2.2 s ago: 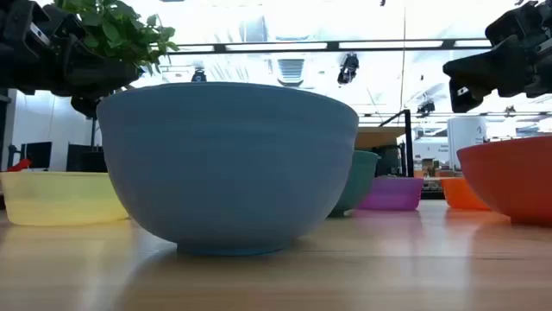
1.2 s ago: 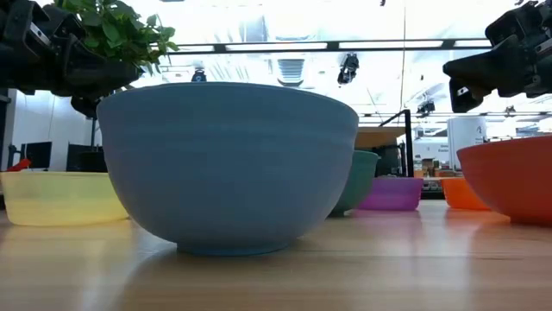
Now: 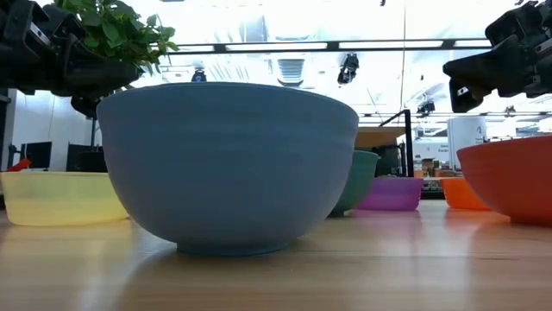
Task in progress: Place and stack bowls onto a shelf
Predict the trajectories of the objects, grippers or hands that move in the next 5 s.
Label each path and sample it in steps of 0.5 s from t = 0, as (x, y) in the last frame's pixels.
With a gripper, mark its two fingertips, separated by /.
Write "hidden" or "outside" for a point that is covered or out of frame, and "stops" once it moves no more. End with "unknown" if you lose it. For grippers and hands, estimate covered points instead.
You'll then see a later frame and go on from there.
dark green bowl: (326, 183) (326, 183) (326, 183) (326, 183) (326, 183) (326, 183) (326, 183) (326, 183) (325, 183) (330, 166) (311, 111)
robot's left gripper: (136, 75)/(134, 72) (136, 75)/(134, 72) (128, 10)/(125, 5) outside outside outside stops
robot's right gripper: (447, 86)/(447, 86) (447, 82)/(447, 82) (444, 56)/(443, 57) (418, 43)/(418, 43) (406, 62)/(406, 62) (351, 70)/(351, 70) (336, 112)/(336, 112) (344, 135)/(340, 138) (364, 173)/(353, 175) (361, 181)/(359, 181) (305, 74)/(305, 74)

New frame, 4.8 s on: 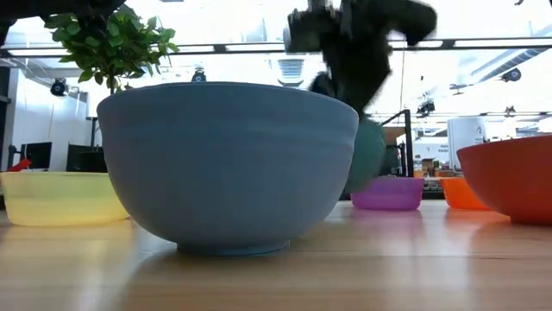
dark green bowl: (333, 154) (279, 48) (270, 82) (267, 94) hidden hidden hidden hidden hidden hidden hidden
robot's left gripper: outside outside outside outside outside outside outside outside (134, 91)/(134, 88) (97, 142)/(99, 141) (107, 166)/(116, 164)
robot's right gripper: (344, 138)/(344, 138) (281, 48)/(281, 48) (276, 80)/(276, 80) (275, 102)/(275, 102) (273, 109)/(272, 108) (267, 91)/(267, 89) (291, 40)/(290, 43) outside (394, 3)/(387, 9) (407, 21)/(399, 26) (414, 17)/(405, 23)

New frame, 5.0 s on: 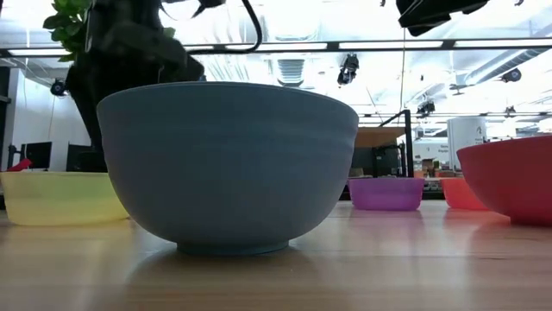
translucent yellow bowl: (71, 199) (71, 199) (95, 198) (152, 154) (283, 41) (312, 59) (339, 76) (338, 103) (335, 115) (340, 116) (341, 117)
robot's left gripper: (107, 166)/(116, 164) (108, 194)/(114, 194) (116, 195)/(116, 195) (145, 115)/(145, 115) (282, 23)/(282, 23) (317, 48)/(317, 48) (344, 71)/(344, 71) (344, 107)/(344, 107) (343, 110)/(343, 110) (347, 87)/(350, 89) (310, 44)/(313, 44)
robot's right gripper: (414, 17)/(405, 23) (430, 5)/(419, 11) (431, 5)/(419, 12) outside outside outside outside outside outside outside (412, 67)/(410, 69)

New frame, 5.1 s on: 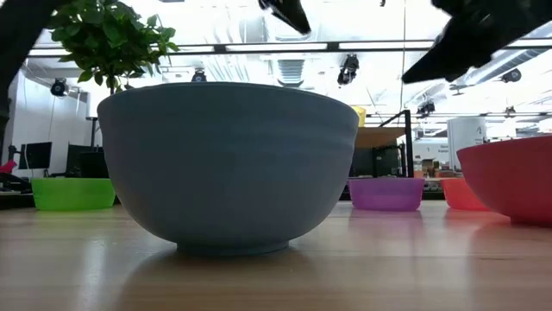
translucent purple bowl: (386, 194) (386, 194) (386, 194) (386, 194) (386, 194) (386, 194) (386, 194) (386, 194) (358, 162) (312, 79) (332, 72)
robot's left gripper: (305, 29)/(307, 28) outside outside (210, 11)/(212, 9) (208, 21)/(210, 21) (205, 25)/(207, 25) stops
robot's right gripper: (404, 80)/(403, 80) (353, 91)/(353, 91) (337, 115)/(337, 115) (332, 107)/(332, 107) (376, 108)/(377, 110) (399, 144)/(396, 147) (389, 188)/(384, 184) (385, 194)/(384, 193) (357, 145)/(357, 145) (317, 67)/(317, 67) (335, 64)/(335, 64)

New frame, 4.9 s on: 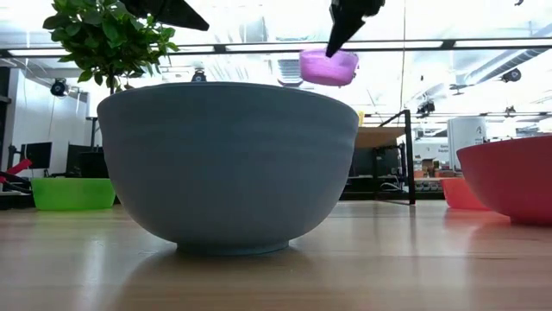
translucent purple bowl: (329, 67) (344, 92) (337, 100) (338, 101) (338, 102) (339, 103) (342, 112) stops
robot's left gripper: (205, 26)/(207, 25) (205, 26)/(207, 26) (205, 26)/(207, 26) (205, 26)/(207, 26) (205, 26)/(207, 26) (205, 26)/(207, 26) (205, 26)/(207, 26) (205, 26)/(207, 26) (205, 21)/(208, 21) (203, 43)/(205, 38) (131, 81)/(131, 70)
robot's right gripper: (330, 58)/(330, 58) (343, 80)/(343, 80) (336, 87)/(336, 87) (336, 87)/(336, 87) (335, 84)/(335, 84) (315, 77)/(315, 77) (319, 92)/(319, 92) (328, 70)/(328, 70) (359, 40)/(359, 40) (387, 29)/(387, 29) (399, 48)/(399, 48)

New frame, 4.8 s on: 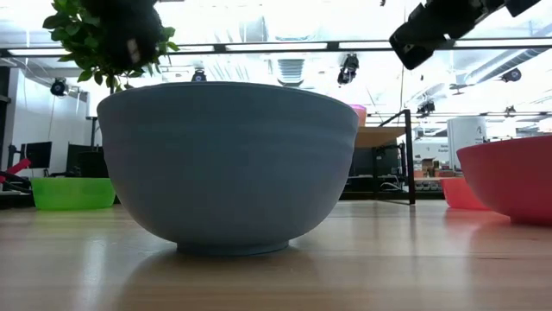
pink bowl: hidden hidden hidden hidden (0, 150) (18, 111) (56, 70) (153, 58) (251, 47) (251, 68) (253, 79)
robot's left gripper: (164, 40)/(161, 28) (11, 69)/(20, 55) outside outside outside outside (32, 6)/(32, 6) (226, 6)/(226, 6) (254, 39)/(254, 39) (253, 67)/(253, 67) (255, 77)/(255, 77)
robot's right gripper: (398, 39)/(398, 39) (400, 52)/(400, 52) (406, 65)/(406, 65) stops

